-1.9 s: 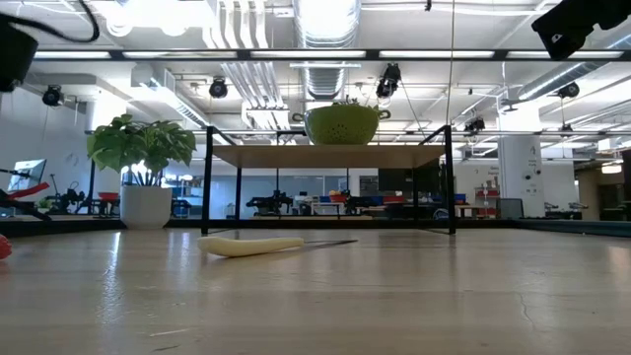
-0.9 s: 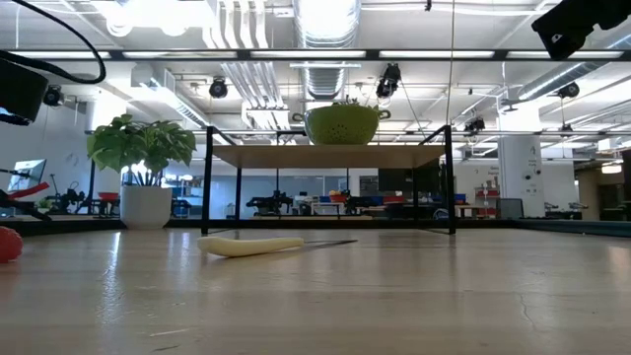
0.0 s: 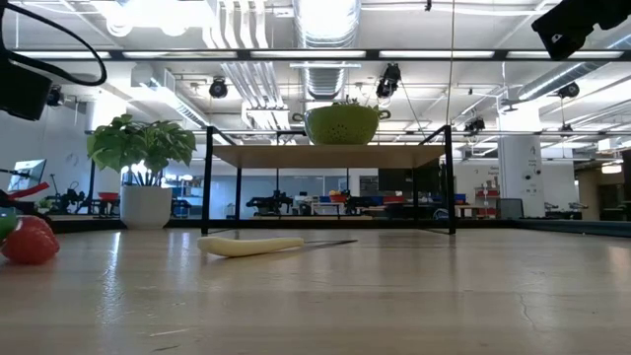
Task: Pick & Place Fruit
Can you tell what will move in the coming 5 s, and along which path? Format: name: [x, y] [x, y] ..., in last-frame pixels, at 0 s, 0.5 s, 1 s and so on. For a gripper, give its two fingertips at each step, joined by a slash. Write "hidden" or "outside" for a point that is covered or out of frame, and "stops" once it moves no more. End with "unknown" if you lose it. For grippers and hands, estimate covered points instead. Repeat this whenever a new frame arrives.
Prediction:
red toy strawberry: [24, 232] [23, 232] [40, 233] [52, 234] [55, 235] [132, 207] [254, 155] [340, 90] [329, 41] [311, 74] [312, 98]
robot's left gripper: outside outside [0, 236]/[2, 246] [3, 240]/[2, 242] [1, 241]/[1, 241] [67, 221]/[67, 222] [233, 172]/[234, 172] [327, 97]/[327, 97] [317, 42]/[317, 42] [297, 76]/[297, 76] [299, 103]/[299, 103]

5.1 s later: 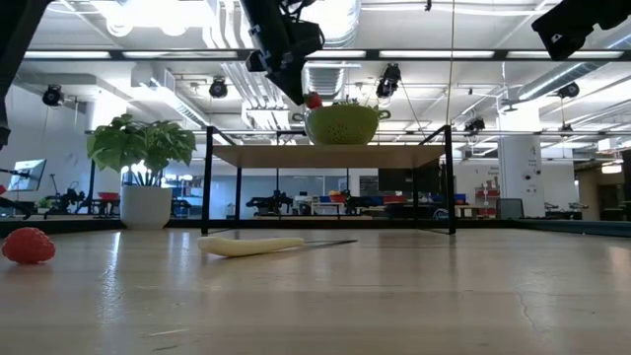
red toy strawberry: [312, 101] [313, 106] [314, 110] stops
robot's left gripper: [299, 104]/[299, 104] [300, 110]/[301, 110] [299, 109]/[304, 109] [274, 95]/[281, 95] [225, 101]/[228, 96] [158, 91]/[149, 86] [100, 139]/[72, 137] [63, 202]/[30, 204] [55, 225]/[17, 226] [45, 258]/[7, 264] [38, 262]/[14, 266]

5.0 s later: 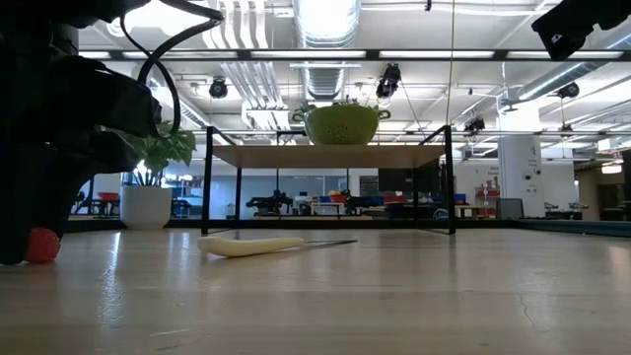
red toy raspberry: [35, 246] [42, 246] [154, 191] [265, 136] [335, 100] [340, 92] [346, 85] [349, 81] hidden hidden hidden
robot's left gripper: [38, 262]/[14, 266] [48, 258]/[25, 261] [126, 237]/[110, 240] [271, 169]/[267, 169] [354, 76]/[355, 73] [356, 54]/[362, 51] [336, 74]/[343, 72] [342, 86]/[348, 86] [342, 90]/[349, 89] [339, 91]/[351, 91] [332, 81]/[343, 79]

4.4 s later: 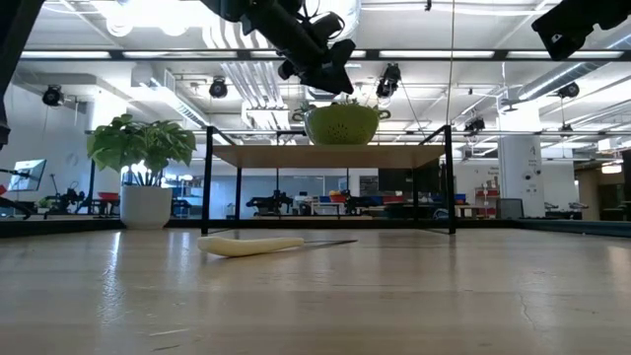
knife with cream handle: [268, 246] [268, 246] [268, 246] [268, 246] [268, 246] [268, 246] [268, 246] [268, 245] [269, 245] [277, 244] [292, 243]
robot's left gripper: [339, 91]/[351, 90] [335, 83]/[346, 82] [307, 91]/[316, 87] [254, 121]/[267, 116] [244, 175]/[259, 165] [237, 210]/[253, 197] [237, 234]/[253, 224] [236, 241]/[251, 231] [243, 259]/[257, 255] [240, 260]/[245, 261] [260, 252]/[262, 253]

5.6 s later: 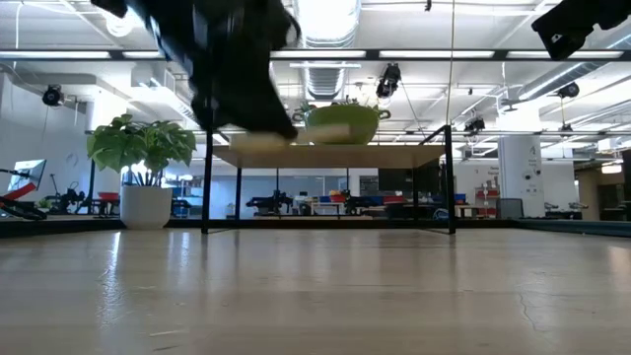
knife with cream handle: [308, 136] [295, 67] [283, 53] [271, 82] [261, 113] [257, 130] [253, 144] stops
robot's left gripper: [287, 149]/[290, 144] [280, 49]/[284, 43] [273, 60]/[279, 56] [257, 88]/[263, 85] [252, 118]/[257, 116] [250, 144]/[256, 142] [249, 151]/[256, 148] [246, 150]/[262, 145] [247, 130]/[263, 124] [259, 86]/[273, 77] [256, 38]/[268, 24]

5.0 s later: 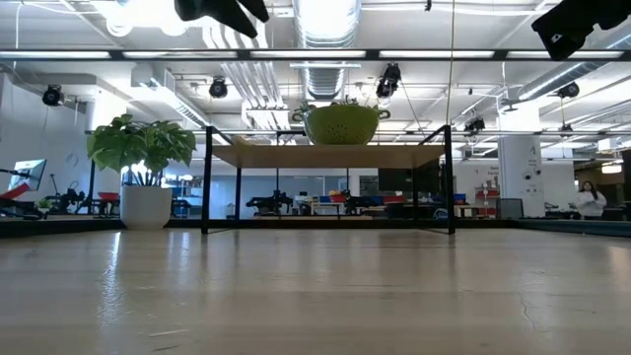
robot's left gripper: [256, 38]/[268, 24] [238, 37]/[239, 32] [194, 30]/[193, 29] [160, 54]/[159, 54] [150, 80]/[150, 80] [152, 116]/[151, 116] stops
robot's right gripper: [536, 44]/[536, 44] [536, 44]/[536, 44] [536, 44]/[536, 44] [536, 44]/[536, 44] [536, 44]/[536, 44] [536, 44]/[536, 44] [515, 12]/[515, 12] [495, 80]/[495, 80] [510, 102]/[510, 102] [506, 127]/[506, 127] [506, 127]/[506, 127]

